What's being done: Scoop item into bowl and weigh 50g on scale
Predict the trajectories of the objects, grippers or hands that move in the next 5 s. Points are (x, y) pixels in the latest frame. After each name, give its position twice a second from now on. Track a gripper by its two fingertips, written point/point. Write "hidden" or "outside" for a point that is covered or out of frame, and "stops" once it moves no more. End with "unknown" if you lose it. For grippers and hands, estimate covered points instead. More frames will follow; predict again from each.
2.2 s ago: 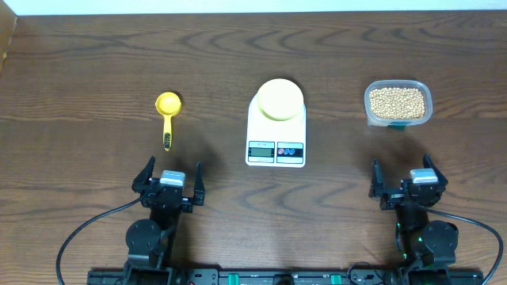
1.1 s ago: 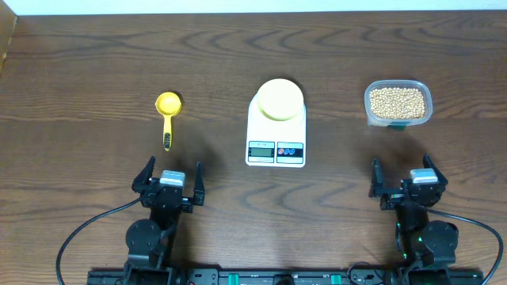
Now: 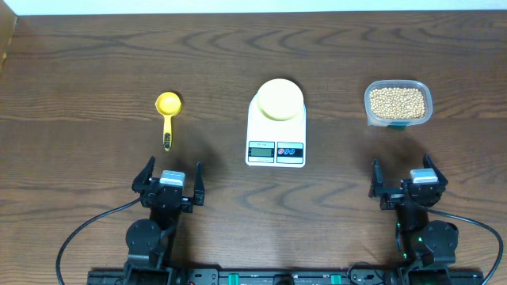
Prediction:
robot's left gripper: (155, 158)/(197, 164) (153, 158)/(196, 164) (151, 156)/(194, 161) (147, 144)/(192, 150) (143, 140)/(189, 146) (144, 134)/(191, 141) (151, 128)/(197, 134) (164, 133)/(208, 140) (160, 116)/(203, 116) (118, 97)/(163, 90) (117, 86)/(158, 82)

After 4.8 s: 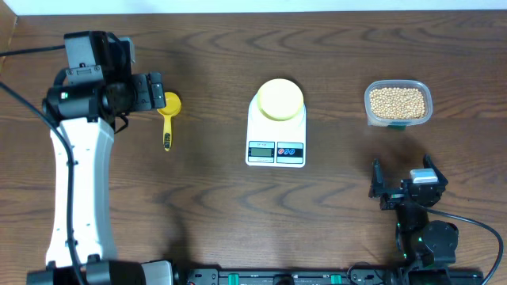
yellow measuring scoop: (168, 116) (168, 116) (168, 116) (168, 116) (168, 116) (167, 115) (166, 110) (166, 99) (168, 106) (170, 119) (170, 129)
robot's left gripper: (116, 92)/(159, 88) (123, 85)/(160, 81) (139, 96)/(162, 92) (145, 101)/(162, 99) (149, 105)/(164, 103) (156, 107)/(161, 106) (152, 96)/(153, 96) (146, 82)/(147, 81) (153, 108)/(154, 107) (156, 124)/(157, 123) (146, 131)/(147, 129)

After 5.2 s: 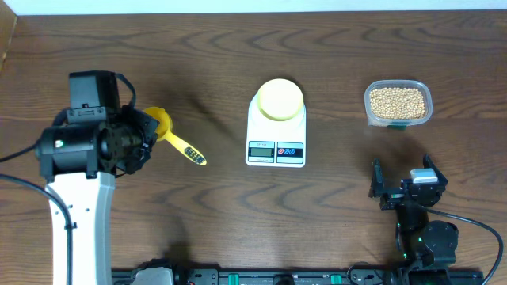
yellow measuring scoop: (169, 131) (184, 122) (197, 110) (198, 108) (209, 109) (229, 110) (258, 109) (266, 110) (271, 111) (274, 113) (284, 114)
robot's left gripper: (149, 136)/(150, 135) (172, 117)/(173, 115) (178, 114)/(179, 113) (178, 114)/(179, 113) (181, 115)/(182, 113) (213, 120)/(214, 118) (240, 119)/(240, 118) (248, 121)/(249, 119) (252, 121)/(252, 120) (252, 126)/(253, 116) (243, 128)/(249, 107)
robot's right gripper: (376, 160)/(421, 156) (381, 156)/(428, 153) (370, 157)/(387, 160) (352, 143)/(364, 140) (298, 107)/(314, 102) (278, 109)/(294, 108) (268, 116)/(280, 117) (271, 114)/(276, 115) (271, 115)/(274, 116) (273, 115)/(273, 115) (278, 118)/(278, 118)

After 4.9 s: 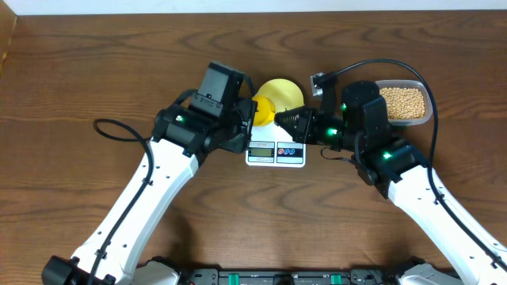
yellow measuring scoop: (279, 116) (303, 108) (327, 101) (345, 96) (362, 91) (366, 90) (366, 88) stops
robot's left gripper: (248, 131)/(254, 109) (215, 116)/(229, 100) (205, 107)/(224, 97) (209, 121)/(237, 119) (230, 130)/(269, 141) (246, 151)/(282, 169) (284, 168)/(286, 169) (287, 159)/(288, 159) (283, 150)/(284, 151) (281, 148)/(282, 148) (283, 145)/(284, 146)
robot's right gripper: (276, 117)/(276, 117) (286, 121)/(286, 121) (323, 103)/(323, 103) (353, 92)/(353, 92) (362, 89)/(362, 89) (362, 92)/(362, 92) (362, 90)/(362, 90) stops

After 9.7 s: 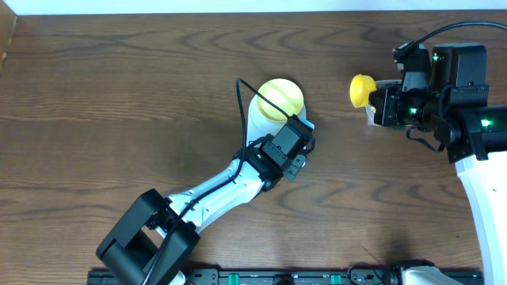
yellow measuring scoop: (375, 95) (375, 93) (375, 93) (375, 94) (380, 91) (393, 82) (405, 83) (410, 77) (404, 70) stops
robot's left gripper: (289, 148)/(290, 149) (271, 121)/(272, 121) (244, 142)/(249, 146) (231, 138)/(262, 163) (201, 125)/(235, 149) (200, 129)/(233, 153) (200, 129)/(233, 153) (200, 129)/(233, 153) (200, 129)/(233, 153) (207, 135)/(240, 160) (204, 130)/(239, 158)
robot's right gripper: (371, 97)/(371, 97) (371, 95)/(371, 95) (371, 95)/(371, 95) (371, 96)/(371, 96) (371, 96)/(371, 96) (378, 87)/(378, 87) (403, 85)/(403, 85) (411, 72)/(411, 72) (399, 74)/(399, 74) stops

